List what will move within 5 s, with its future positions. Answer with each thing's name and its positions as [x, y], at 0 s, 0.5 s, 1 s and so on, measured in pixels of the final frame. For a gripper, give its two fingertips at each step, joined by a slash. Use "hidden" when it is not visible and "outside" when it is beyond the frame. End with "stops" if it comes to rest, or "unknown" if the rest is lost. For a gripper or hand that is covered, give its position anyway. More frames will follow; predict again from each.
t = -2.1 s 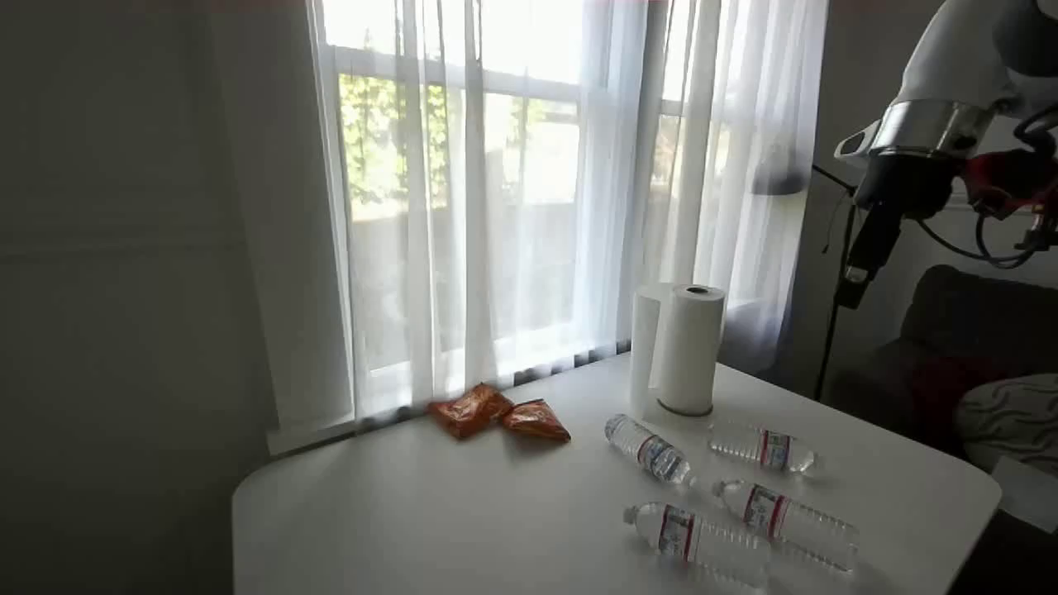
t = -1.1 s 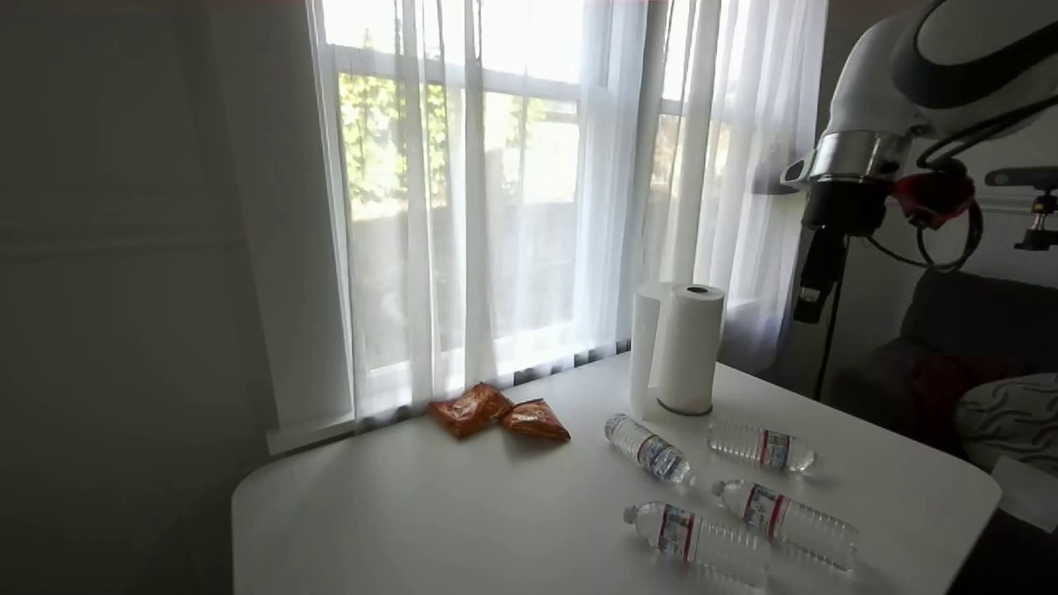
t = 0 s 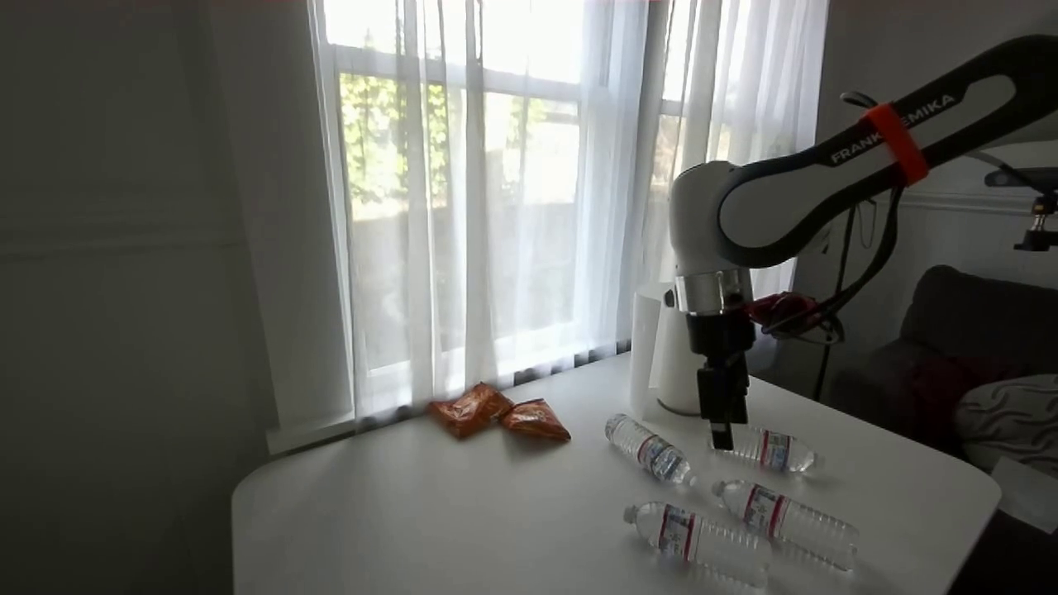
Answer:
clear water bottle with red label: [701, 542] [701, 542] [701, 542] [701, 542] [701, 542] [701, 542] [701, 542] [701, 542] [701, 541] [701, 534] [684, 517]
gripper: [739, 422]/[725, 447] [744, 438]/[732, 464] [722, 457]/[712, 487] [705, 477]/[694, 509] [686, 487]/[675, 519] [671, 498]/[662, 534] [674, 506]/[666, 541] [681, 507]/[675, 537] [679, 510]/[673, 541] [680, 518]/[676, 539] [676, 508]/[671, 526]

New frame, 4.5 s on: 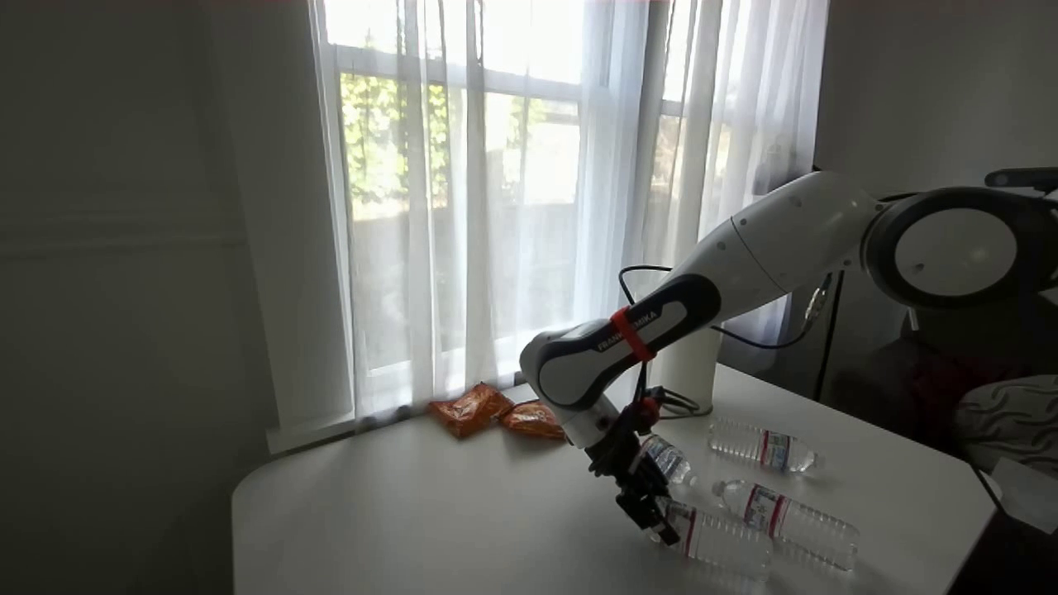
clear water bottle with red label: [703, 535] [685, 518] [668, 500] [652, 485] [640, 479] [635, 466] [629, 459] [627, 456] [628, 456] [631, 459] [634, 463]
gripper: [680, 518]/[676, 540] [677, 510]/[672, 528] [650, 472]/[642, 489] [631, 453]/[619, 470] [628, 449]/[614, 465] [631, 436]/[615, 450] [626, 432]/[610, 445] [626, 432]/[610, 445] [627, 432]/[611, 445] [636, 434]/[613, 452] [644, 436]/[616, 460]

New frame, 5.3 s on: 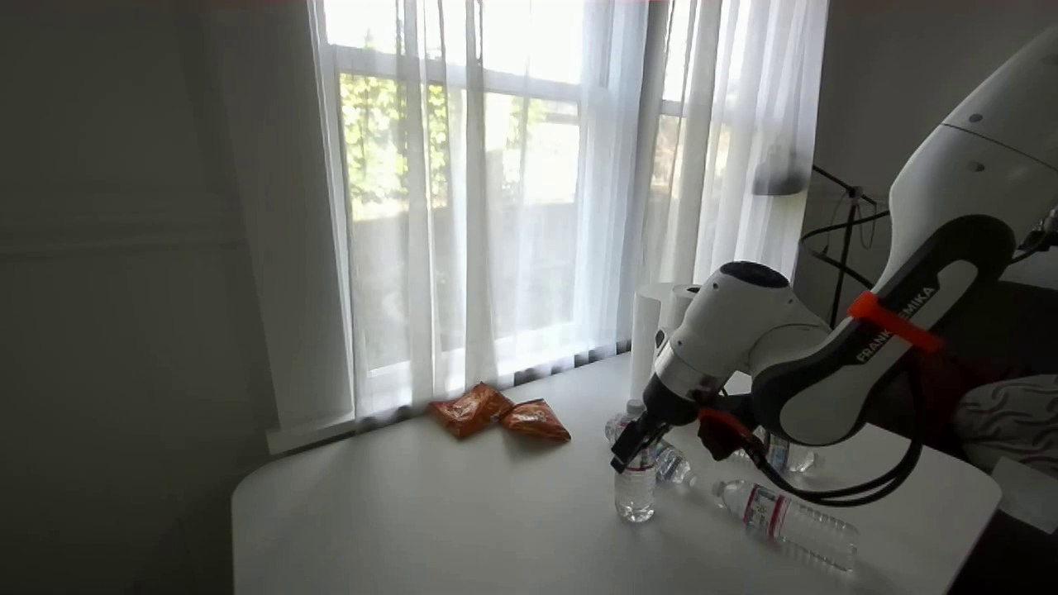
gripper: [647, 444]/[616, 467] [672, 424]/[638, 444] [678, 411]/[645, 428] [669, 419]/[638, 436] [663, 405]/[632, 421] [706, 377]/[675, 391] [783, 377]/[752, 393] [799, 418]/[775, 437] [781, 460]/[761, 481] [764, 482]/[747, 505] [757, 492]/[744, 512]

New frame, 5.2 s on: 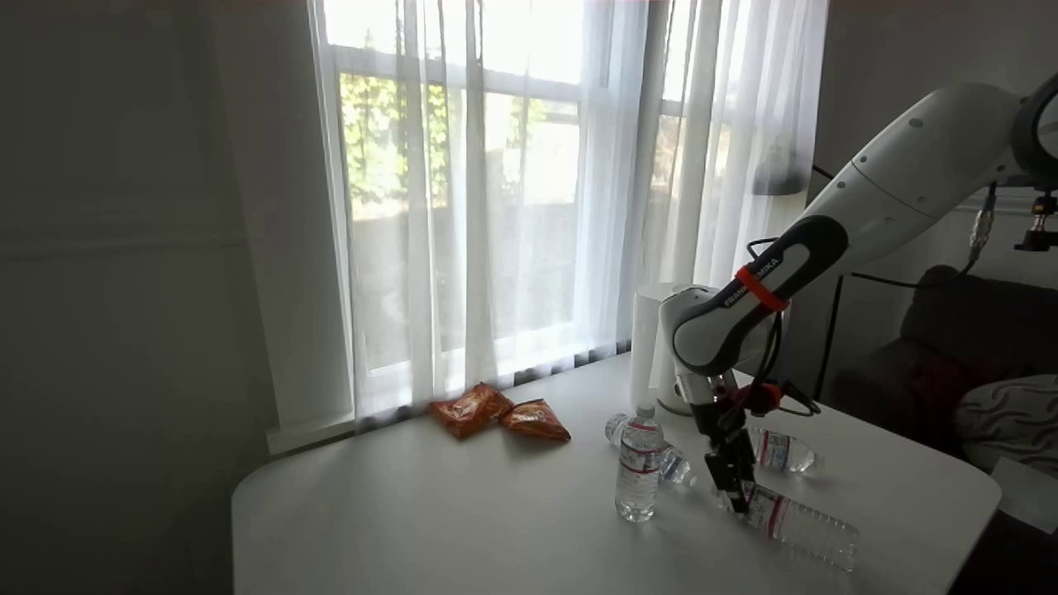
clear water bottle with red label: [789, 522] [792, 513] [790, 495] [779, 484] [767, 476] [760, 464] [746, 448] [744, 449] [745, 454] [740, 446] [735, 445]
gripper: [754, 495]/[743, 511] [755, 488]/[747, 498] [759, 468]/[749, 479] [747, 446]/[732, 458] [748, 438]/[728, 447] [754, 423]/[731, 430] [745, 413]/[721, 417] [743, 410]/[719, 414] [747, 418]/[723, 423] [743, 410]/[719, 414] [741, 412]/[716, 415]

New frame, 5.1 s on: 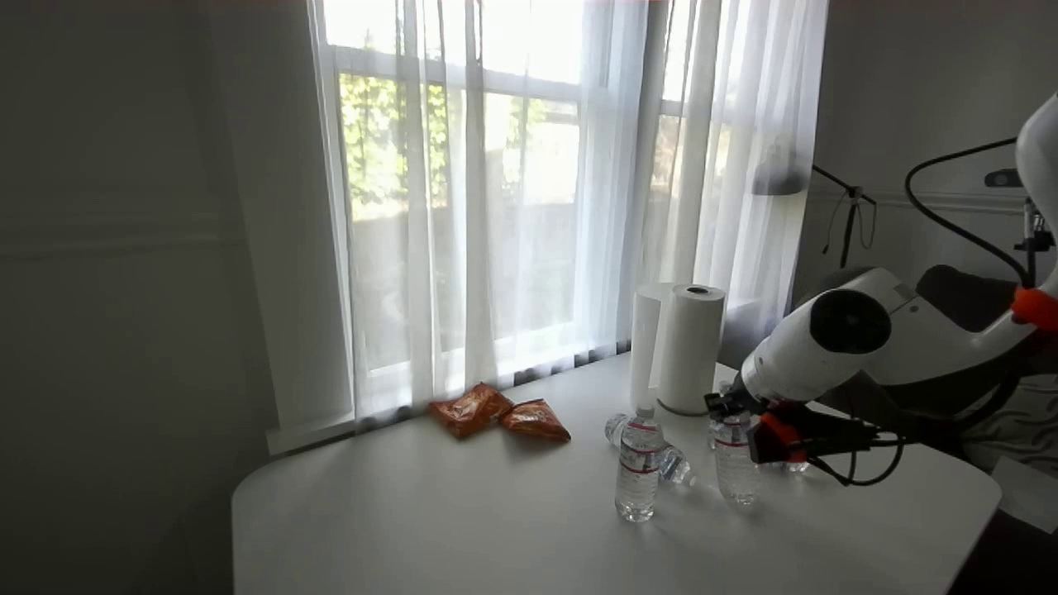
gripper: [740, 413]/[716, 416] [741, 415]/[717, 417] [743, 417]/[718, 419] [769, 422]/[718, 425] [771, 411]/[719, 412] [769, 403]/[717, 401] [777, 383]/[724, 381] [785, 351]/[733, 355] [799, 344]/[753, 358] [816, 322]/[780, 344] [826, 326]/[795, 349]

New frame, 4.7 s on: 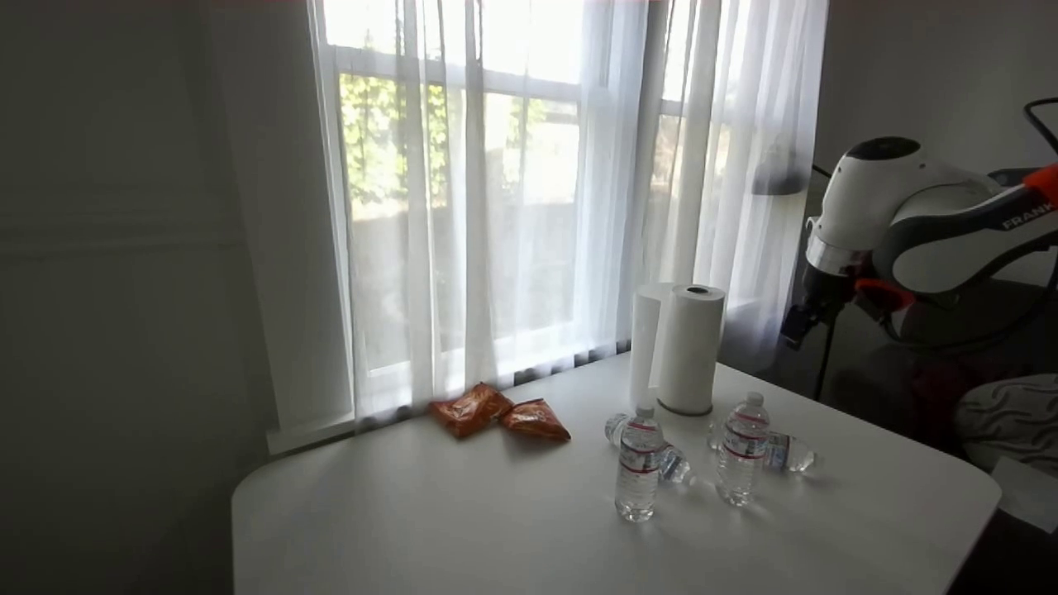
clear water bottle with red label: [764, 446] [764, 446] [764, 446] [764, 446] [764, 446] [764, 446] [764, 446] [764, 446] [770, 446] [793, 444] [815, 443]
gripper: [824, 323]/[793, 346] [825, 326]/[795, 350] [825, 332]/[796, 355] [825, 357]/[805, 381] [830, 392]/[821, 415] [818, 416]/[814, 441] [792, 423]/[788, 448] [778, 431]/[775, 456] [771, 440]/[770, 457] [782, 442]/[780, 453] [820, 443]/[817, 450]

